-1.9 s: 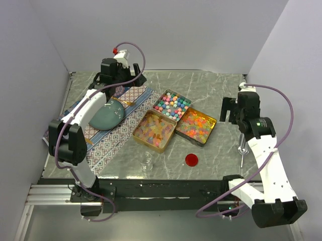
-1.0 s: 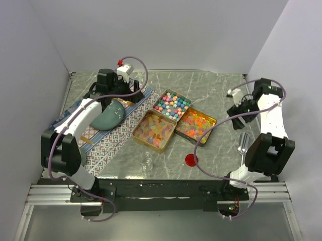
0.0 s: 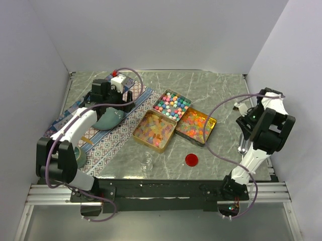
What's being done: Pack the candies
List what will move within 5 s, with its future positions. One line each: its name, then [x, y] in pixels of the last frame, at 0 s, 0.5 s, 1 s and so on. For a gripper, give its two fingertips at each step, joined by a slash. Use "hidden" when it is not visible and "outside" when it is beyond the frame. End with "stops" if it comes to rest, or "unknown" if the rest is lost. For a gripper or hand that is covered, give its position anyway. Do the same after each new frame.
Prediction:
metal scoop: [243, 147] [241, 148] [222, 148] [203, 148] [192, 149] [192, 150] [189, 152] [191, 150] [189, 152] [179, 120] [157, 115]
robot's left gripper: [122, 99]/[135, 105] [119, 102]/[133, 108] [122, 103]/[134, 109] [128, 101]/[140, 106] [127, 101]/[139, 106] [126, 101]/[138, 106] [121, 99]/[134, 106] [114, 106]/[128, 111] [114, 106]/[128, 110] [125, 106]/[136, 107] [132, 105]/[139, 105]
robot's right gripper: [246, 140]/[252, 134] [240, 137]/[240, 137] [210, 129]/[210, 129] [200, 130]/[200, 130] [181, 144]/[181, 144] [187, 148]/[186, 137] [197, 160]/[200, 150] [200, 163]/[202, 154] [202, 162]/[202, 162] [190, 130]/[190, 129] [171, 122]/[172, 122]

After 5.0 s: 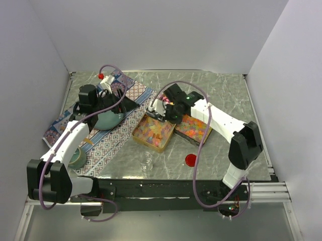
metal scoop: [157, 115] [147, 117] [148, 114] [148, 112] [144, 110] [143, 110] [143, 113] [144, 113] [145, 113] [145, 113] [148, 112]
robot's left gripper: [132, 105]/[139, 105] [133, 106]/[139, 106] [129, 102]/[136, 101] [127, 105]/[134, 103] [130, 106]/[136, 105] [131, 110]/[137, 109] [136, 111]/[136, 111] [138, 112]/[138, 112] [138, 112]/[138, 112] [138, 112]/[138, 112] [132, 107]/[137, 104]
robot's right gripper: [172, 122]/[172, 122] [163, 123]/[164, 122] [163, 121]/[163, 120] [162, 118]/[163, 117] [162, 119]/[162, 118] [156, 115]/[156, 114] [158, 116]/[158, 115] [166, 126]/[167, 116] [159, 122]/[160, 115] [155, 120]/[156, 116] [159, 116]/[159, 114]

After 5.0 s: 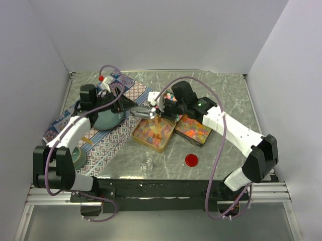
metal scoop: [145, 112] [186, 117] [210, 119] [210, 119] [204, 123] [198, 125] [187, 128] [180, 133] [182, 130] [181, 124] [164, 134]
tin of bright gummy candies: [196, 126] [196, 126] [196, 126] [196, 126] [196, 126] [195, 126] [192, 129] [187, 134] stops
robot's left gripper: [132, 107]/[137, 104] [123, 98]/[132, 98] [125, 103]/[135, 105] [126, 105]/[135, 107] [126, 107]/[135, 108] [126, 108]/[136, 109] [126, 106]/[136, 107] [126, 102]/[136, 104] [129, 101]/[138, 102] [128, 98]/[138, 100] [108, 94]/[121, 94]
robot's right gripper: [159, 116]/[159, 114] [203, 117]/[203, 116] [222, 118]/[222, 117] [223, 119]/[223, 118] [214, 117]/[214, 116] [209, 123]/[209, 122] [202, 128]/[202, 127] [194, 134]/[194, 133] [196, 135]/[196, 134] [194, 125]/[194, 124] [181, 129]/[181, 128]

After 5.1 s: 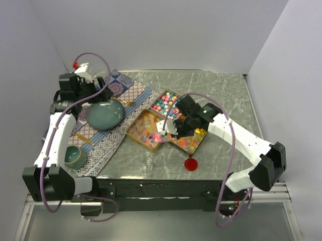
metal scoop: [160, 137] [158, 147] [157, 149] [156, 151] [154, 153] [152, 155] [151, 154] [142, 129] [133, 119] [139, 112] [141, 111]
robot's left gripper: [99, 94]/[113, 93] [91, 110]/[107, 108] [90, 112]/[107, 110] [91, 113]/[107, 111] [92, 114]/[108, 112] [93, 113]/[109, 112] [97, 114]/[112, 113] [113, 113]/[124, 114] [125, 114]/[133, 113] [135, 113]/[135, 113] [135, 113]/[135, 113]
robot's right gripper: [180, 135]/[179, 133] [177, 141]/[176, 139] [176, 139]/[175, 137] [176, 138]/[176, 137] [176, 138]/[175, 137] [172, 137]/[171, 136] [171, 135]/[170, 134] [170, 122]/[169, 120] [153, 117]/[153, 115] [156, 115]/[157, 109] [159, 118]/[160, 107]

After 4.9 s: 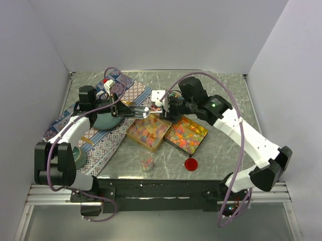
metal scoop: [141, 111] [141, 111] [141, 110] [142, 111] [151, 118] [168, 122] [162, 122] [158, 126] [151, 129] [156, 129] [156, 133]
robot's left gripper: [135, 113]/[135, 113] [135, 112]/[135, 112] [136, 111]/[136, 111] [136, 111]/[136, 111] [114, 101]/[124, 97] [105, 119]/[117, 113] [102, 119]/[114, 115] [102, 118]/[114, 113] [102, 118]/[114, 114] [104, 131]/[111, 126] [114, 135]/[114, 135]
robot's right gripper: [160, 118]/[161, 107] [155, 115]/[156, 111] [153, 113]/[154, 110] [153, 112]/[153, 110] [170, 121]/[170, 120] [177, 113]/[176, 111] [172, 114]/[171, 113] [172, 115]/[171, 114] [164, 120]/[163, 118] [166, 121]/[166, 120] [167, 129]/[166, 127]

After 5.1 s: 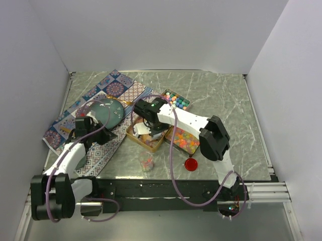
metal scoop: [156, 133] [150, 134] [144, 133] [144, 129] [144, 122] [144, 116] [150, 117] [157, 136] [159, 146] [155, 150] [153, 153]
robot's left gripper: [116, 135]/[116, 135] [123, 140]/[123, 140] [128, 137]/[128, 137] [131, 137]/[131, 137] [132, 135]/[132, 135] [127, 127]/[134, 124] [112, 115]/[124, 113] [95, 119]/[108, 114] [95, 123]/[107, 119] stops
robot's right gripper: [167, 129]/[166, 128] [163, 129]/[163, 128] [157, 129]/[157, 128] [155, 132]/[155, 130] [155, 131]/[155, 129] [158, 120]/[158, 119] [168, 119]/[168, 118] [178, 132]/[178, 130] [178, 137]/[177, 135] [175, 135]/[174, 133] [173, 134]/[172, 133]

